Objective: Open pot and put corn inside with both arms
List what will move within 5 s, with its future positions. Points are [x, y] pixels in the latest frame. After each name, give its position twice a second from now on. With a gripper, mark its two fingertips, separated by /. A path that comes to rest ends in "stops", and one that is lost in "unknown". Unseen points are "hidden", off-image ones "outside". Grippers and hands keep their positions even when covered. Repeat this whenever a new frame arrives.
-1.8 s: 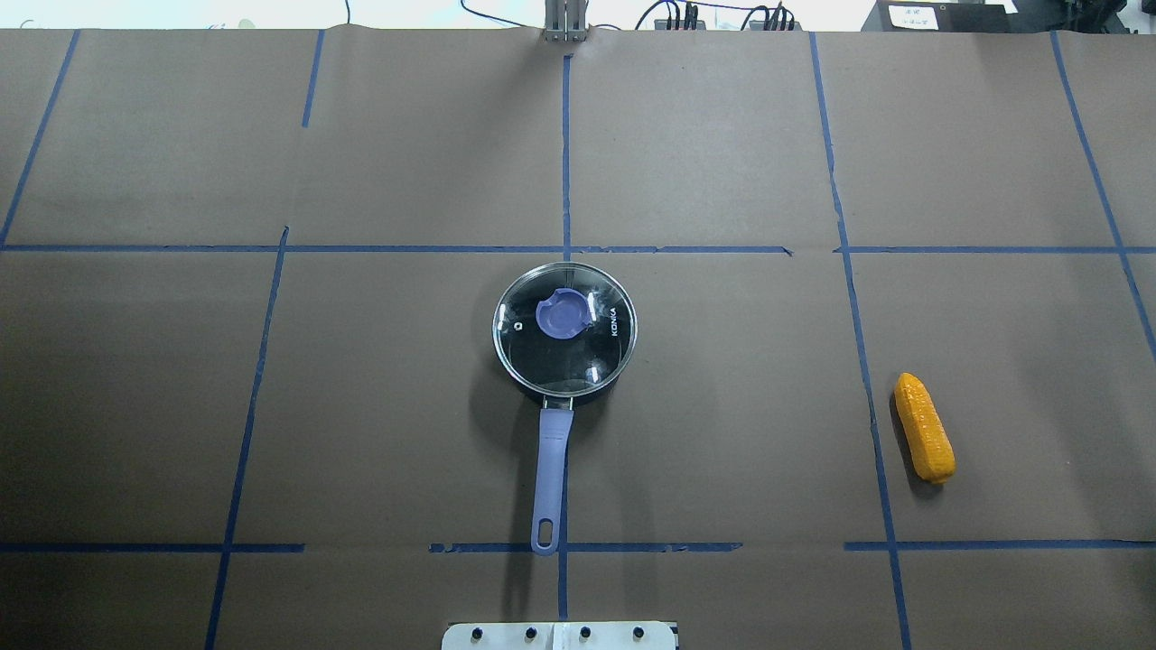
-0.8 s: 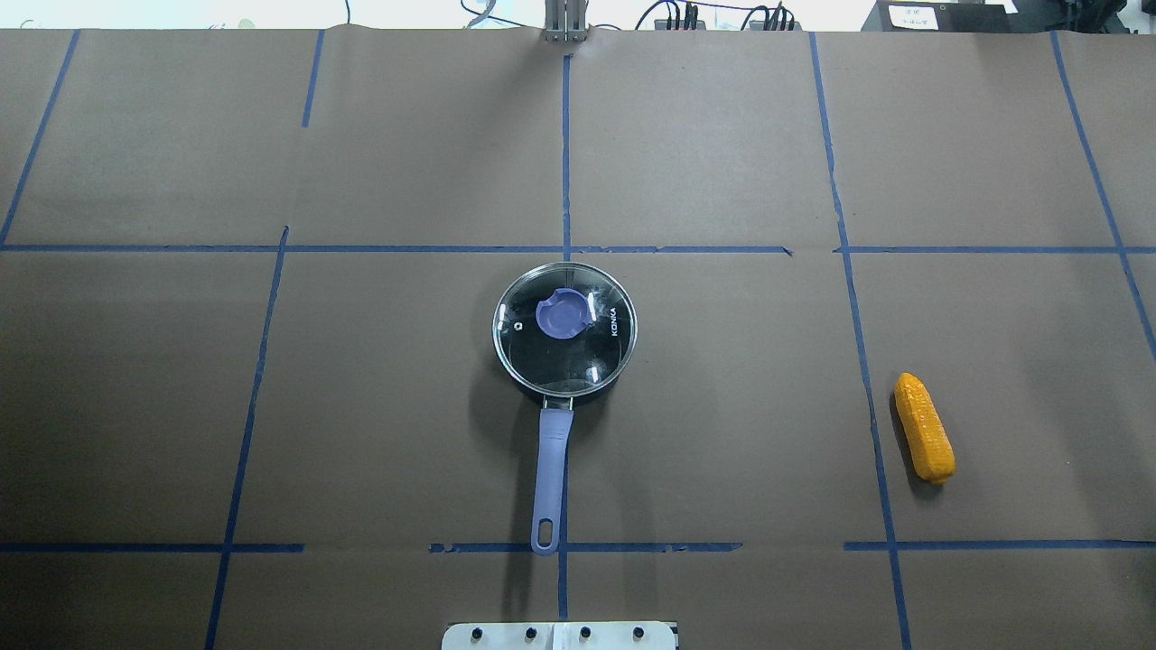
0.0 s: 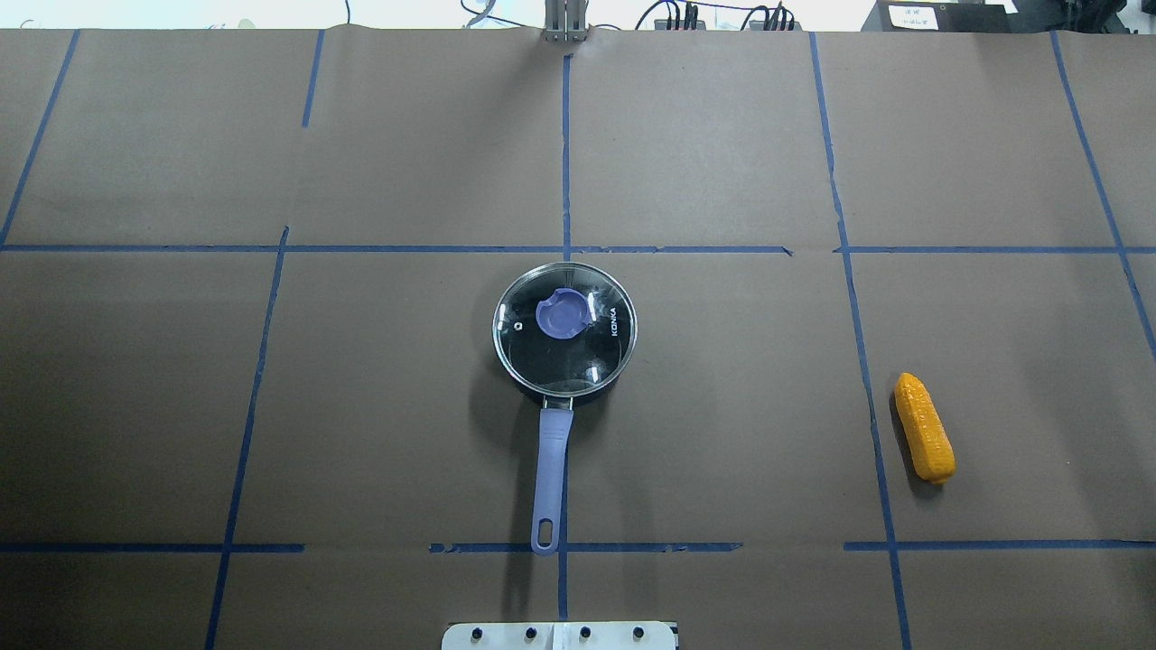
glass lid with blue knob: [565, 329] [565, 329] [565, 329] [565, 329] [565, 329] [565, 329] [565, 329] [566, 327] [571, 306] [453, 320] [332, 336]
robot's left gripper: outside outside outside/[45, 310] [319, 356]/[403, 355] [488, 349]/[569, 345] [528, 332]/[604, 325] [531, 327]/[605, 319] [530, 319]/[598, 312] [537, 295]/[590, 289] [386, 290]/[443, 289] [298, 323]/[350, 329]

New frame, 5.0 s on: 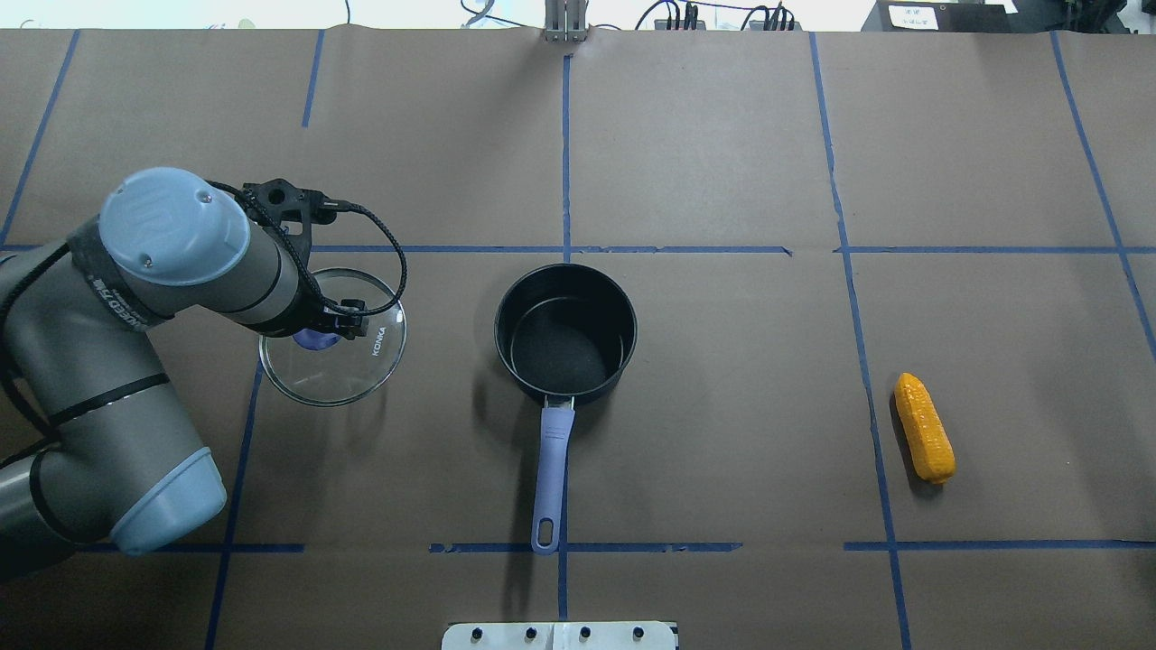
glass lid with blue knob: [332, 336] [334, 356] stops
yellow corn cob: [925, 428] [925, 428] [925, 428] [925, 428] [923, 428] [921, 428] [897, 422] [774, 390] [651, 359] [593, 345] [571, 344]
robot's left gripper: [298, 323]/[350, 329] [300, 343]/[348, 348] [286, 348]/[351, 354] [182, 325]/[257, 326] [8, 316]/[86, 322] outside/[66, 324] stops
robot's right gripper: outside outside outside [1153, 363]/outside [937, 376]/[1001, 382] [878, 418]/[940, 420] [884, 429]/[923, 430] [837, 413]/[862, 414] [634, 342]/[662, 351] [566, 324]/[594, 335] [554, 320]/[591, 334]

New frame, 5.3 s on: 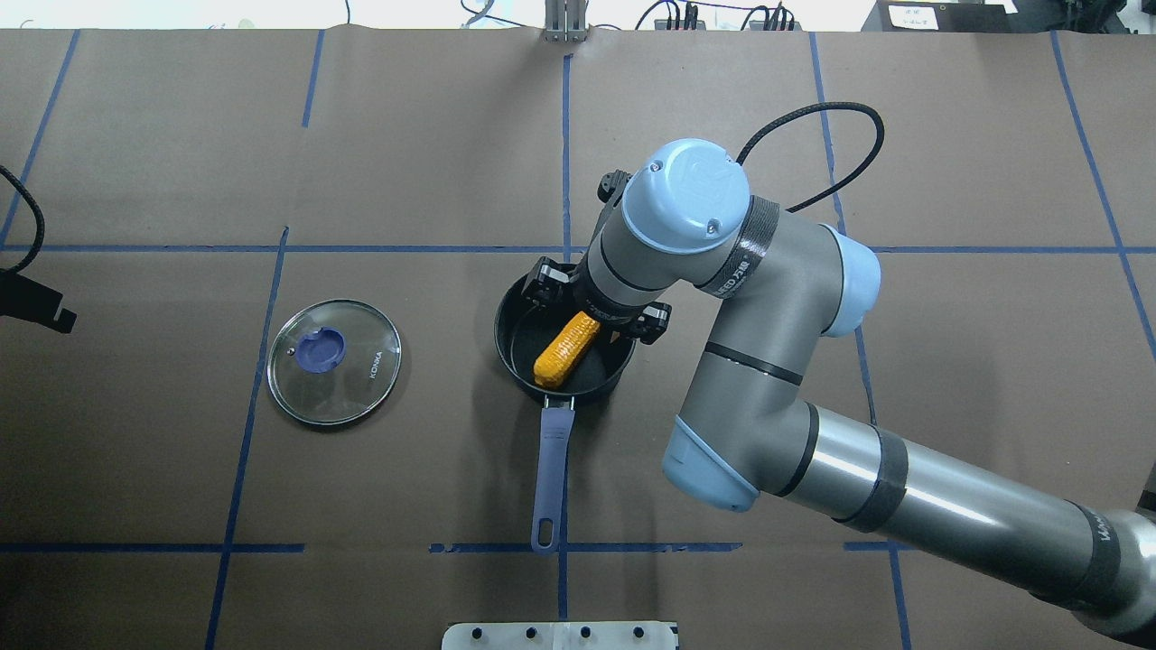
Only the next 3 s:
robot's left gripper: outside/[66, 323] outside/[58, 323] outside outside outside outside outside
robot's right gripper: [546, 313]/[605, 335] [695, 281]/[765, 308] [1016, 273]/[1084, 280] outside outside stops

